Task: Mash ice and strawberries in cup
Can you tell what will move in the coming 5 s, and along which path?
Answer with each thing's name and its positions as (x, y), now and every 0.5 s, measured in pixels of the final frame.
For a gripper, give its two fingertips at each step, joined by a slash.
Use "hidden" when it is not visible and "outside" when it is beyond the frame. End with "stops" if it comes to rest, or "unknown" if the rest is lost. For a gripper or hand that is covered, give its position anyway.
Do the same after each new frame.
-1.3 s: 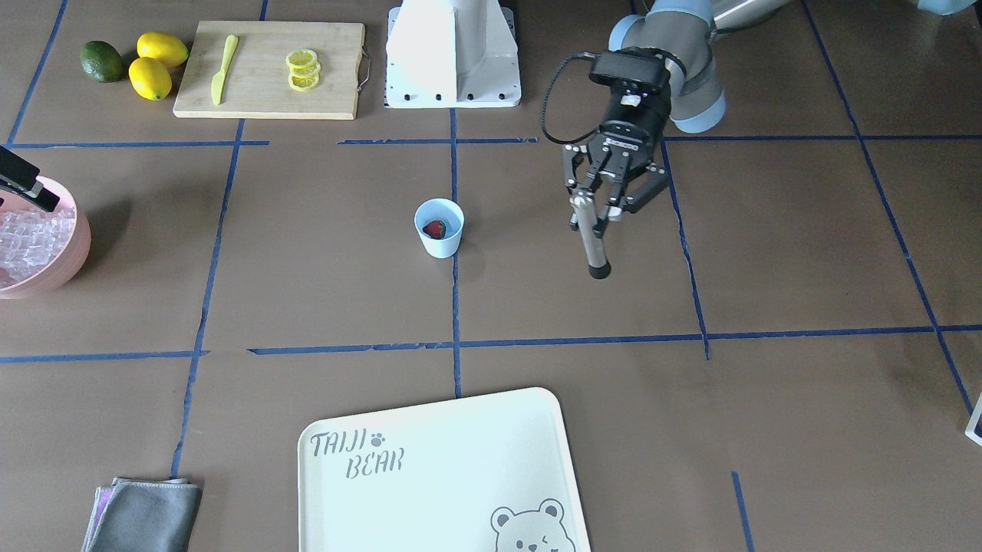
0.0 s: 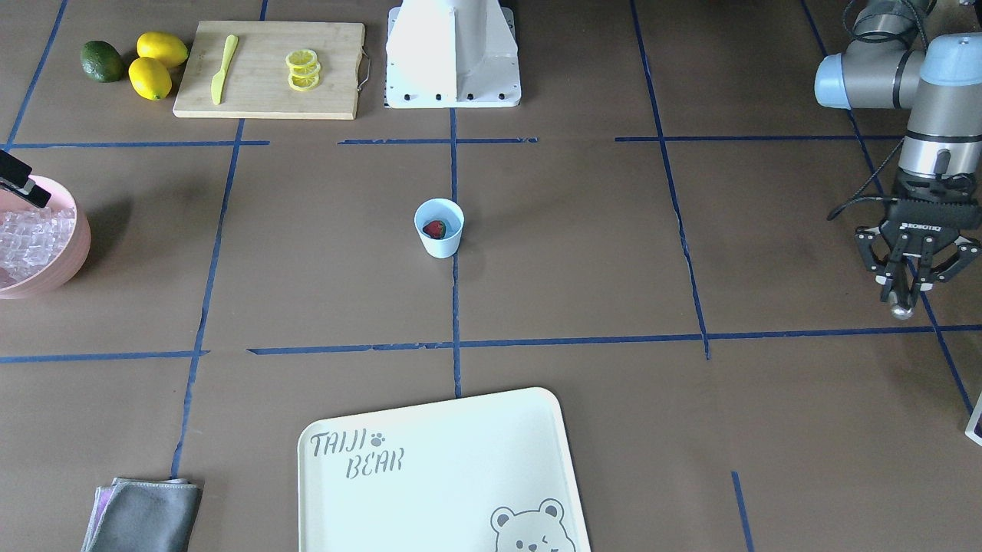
metal muddler with black tip: (899, 285) (896, 253) (891, 232) (879, 235) (866, 237) (861, 240) stops
robot's left gripper: (904, 305)/(881, 301) (917, 268)/(897, 266) (884, 251)/(866, 251) (867, 247)/(850, 248) (869, 258)/(853, 260) (870, 259)/(853, 261) (894, 256)/(840, 257) (971, 215)/(909, 210) outside/(961, 157) outside outside
robot's right gripper: (47, 202)/outside (47, 201)/outside (47, 200)/outside (47, 200)/outside (47, 200)/outside (47, 200)/outside (44, 200)/outside outside outside outside outside

